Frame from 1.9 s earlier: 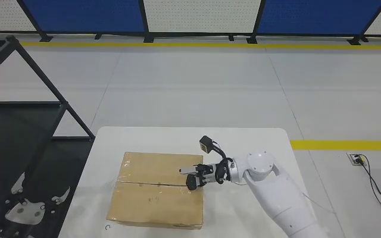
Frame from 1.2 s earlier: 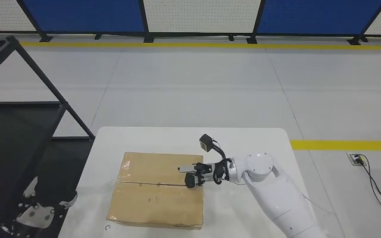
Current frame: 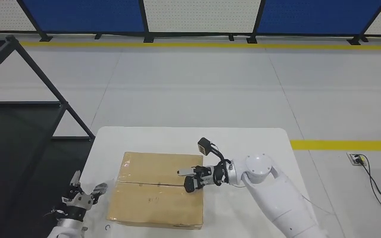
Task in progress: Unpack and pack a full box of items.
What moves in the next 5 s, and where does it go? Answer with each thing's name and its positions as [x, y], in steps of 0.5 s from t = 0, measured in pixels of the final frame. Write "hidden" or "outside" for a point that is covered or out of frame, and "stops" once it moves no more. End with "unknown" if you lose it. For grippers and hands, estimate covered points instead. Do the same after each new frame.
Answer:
clear packing tape strip: [101, 187] [89, 181] [80, 176] [78, 172] [79, 176] [85, 188] [91, 191] [95, 188] [98, 185] [93, 180] [87, 174]
robot's left gripper: [90, 181] [63, 175] [43, 171] [31, 165] [46, 174] [28, 199] [81, 201] [94, 188] [87, 176] [62, 171] [51, 175]

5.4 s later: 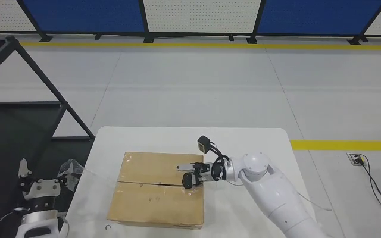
clear packing tape strip: [83, 170] [93, 168] [103, 167] [120, 167] [134, 172] [141, 175] [146, 177] [151, 178] [154, 179] [156, 180] [158, 182]
robot's left gripper: [47, 165] [51, 158] [76, 154] [117, 155] [135, 160] [152, 165] [164, 167] [172, 167] [180, 168] [184, 168] [190, 171]
robot's right gripper: [185, 175] [188, 176] [189, 180] [190, 182] [189, 181] [192, 181] [195, 182] [201, 183] [207, 187] [210, 187] [215, 187]

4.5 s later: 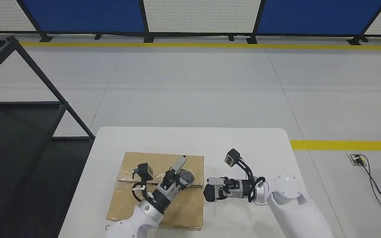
robot's left gripper: [184, 168] [190, 171] [194, 178] [131, 161] [64, 168] [68, 165] [86, 165] [99, 169] [122, 173] [123, 169] [110, 167]
robot's right gripper: [210, 187] [215, 187] [210, 175] [214, 168] [215, 163] [201, 169] [181, 177] [186, 179] stops

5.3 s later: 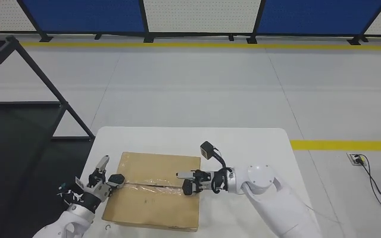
robot's right gripper: [184, 181] [168, 179] [152, 191] [142, 184] [144, 182] [150, 181] [167, 185] [180, 185] [193, 183] [208, 184] [206, 185]

